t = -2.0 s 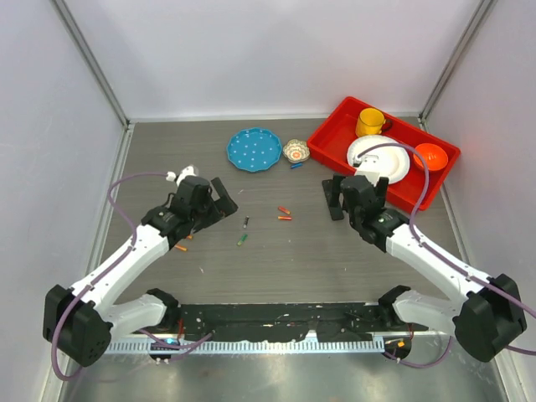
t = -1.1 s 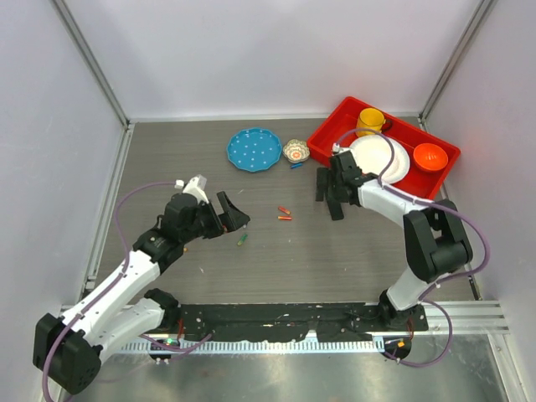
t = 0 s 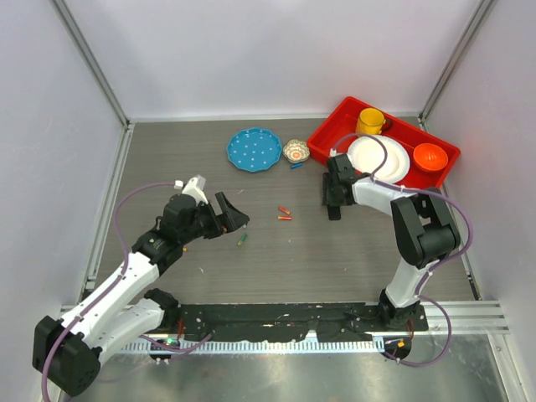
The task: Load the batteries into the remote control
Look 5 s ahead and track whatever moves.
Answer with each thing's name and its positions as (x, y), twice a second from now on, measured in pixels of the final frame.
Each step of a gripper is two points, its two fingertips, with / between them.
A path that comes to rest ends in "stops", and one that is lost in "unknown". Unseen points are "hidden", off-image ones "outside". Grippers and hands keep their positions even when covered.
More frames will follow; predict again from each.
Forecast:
black remote control: (332, 199) (332, 206) (293, 232) (277, 242) (274, 248) stops
robot's left gripper: (227, 224)/(247, 218) (224, 225)/(244, 217) (212, 221)/(229, 209) (205, 224)/(221, 210) (205, 226)/(222, 212) (205, 228)/(224, 212) (202, 228)/(225, 214) (239, 231)/(268, 229) (252, 238)/(281, 239) (263, 240)/(289, 243) (266, 239)/(285, 242)
robot's right gripper: (326, 203)/(338, 203) (327, 209)/(339, 209) (289, 231)/(302, 231) (273, 243)/(286, 245) (270, 250)/(282, 252) (265, 250)/(282, 252) (269, 224)/(299, 224) (309, 221)/(338, 218) (313, 229)/(342, 225) stops

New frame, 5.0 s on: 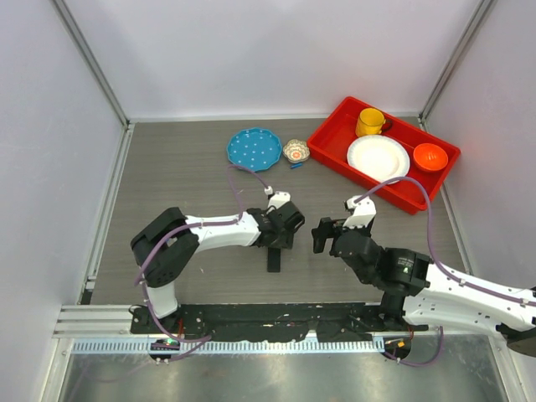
black remote control: (274, 249) (273, 249) (265, 234) (252, 205) (261, 210) (266, 214) (265, 214) (265, 214) (266, 215) (276, 212) (287, 209)
robot's left gripper: (266, 239)/(285, 242) (269, 240)/(281, 241) (268, 225)/(279, 226) (247, 199)/(254, 196) (257, 197)/(259, 196) (266, 202)/(266, 201) (265, 201)/(264, 202) (265, 201)/(264, 202) (264, 200)/(264, 201) (254, 194)/(255, 198) (258, 200)/(279, 198)
robot's right gripper: (314, 230)/(342, 227) (315, 230)/(344, 228) (312, 220)/(342, 218) (297, 198)/(321, 199) (284, 225)/(299, 220) (273, 233)/(281, 226) (268, 231)/(274, 227) (263, 230)/(266, 228) (261, 230)/(262, 228) (270, 237)/(273, 233) (295, 229)/(306, 225)

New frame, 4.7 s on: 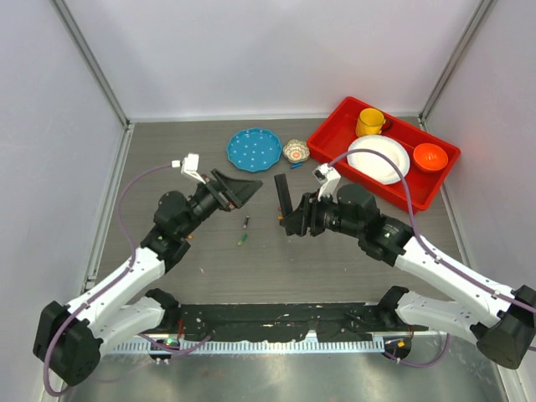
black remote control: (285, 204) (289, 213) (293, 220) (291, 220) (291, 220) (283, 220) (264, 216) stops
black battery cover: (289, 224) hidden hidden hidden hidden (286, 237) (273, 233) stops
robot's left gripper: (249, 185)/(261, 182) (263, 208)/(285, 206) (279, 211)/(296, 210) (288, 214)/(298, 214) (295, 212)/(298, 212) (286, 214)/(289, 214) (258, 203)/(260, 203) (261, 204)/(262, 204) stops
robot's right gripper: (281, 222)/(290, 219) (297, 237)/(309, 231) (294, 238)/(306, 232) (292, 239)/(303, 233) (292, 239)/(303, 232) (288, 233)/(309, 221) (286, 234)/(307, 228) (277, 224)/(287, 227) (270, 228)/(280, 231) (266, 225)/(275, 228) (265, 225)/(273, 228)

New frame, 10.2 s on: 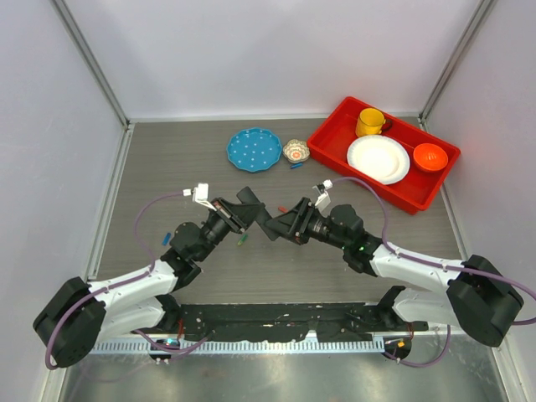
black remote control: (258, 214) (260, 216) (265, 218) (269, 221) (273, 225) (274, 225) (274, 225) (274, 225) (273, 225) (273, 226) (261, 217)
black battery cover: (269, 230) (271, 233) (275, 234) (280, 237) (284, 240) (285, 241) (285, 241) (285, 242) (288, 246) hidden hidden
robot's left gripper: (261, 203)/(263, 203) (262, 205)/(264, 205) (265, 208)/(267, 207) (272, 213)/(273, 212) (275, 215)/(276, 214) (276, 216)/(277, 215) (276, 216)/(277, 215) (276, 216)/(277, 215) (276, 216)/(277, 214) (276, 217)/(277, 215) (261, 205)/(261, 204)
robot's right gripper: (266, 224)/(271, 229) (267, 223)/(278, 231) (283, 221)/(303, 222) (295, 230)/(320, 221) (283, 242)/(308, 228) (281, 246)/(301, 232) (278, 248)/(297, 235) (280, 250)/(296, 239) (283, 249)/(294, 241) (289, 241)/(301, 233) (331, 224)/(345, 223)

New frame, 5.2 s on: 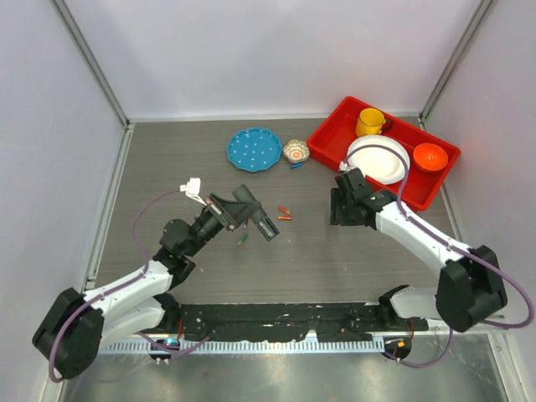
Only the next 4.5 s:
black remote control: (255, 213) (250, 223) (249, 226) (238, 227) (228, 229) (221, 231) stops
robot's left gripper: (258, 202)/(258, 201) (253, 214)/(254, 213) (252, 216)/(252, 216) (247, 215)/(247, 214) (218, 216)/(218, 215) (222, 220)/(222, 219) stops
robot's right gripper: (333, 221)/(345, 221) (336, 230)/(348, 231) (331, 228)/(350, 229) (304, 214)/(326, 210) (266, 240)/(286, 231) (245, 248)/(263, 236) (237, 244)/(254, 231) (234, 245)/(248, 232) (236, 242)/(246, 232) (240, 242)/(250, 233)

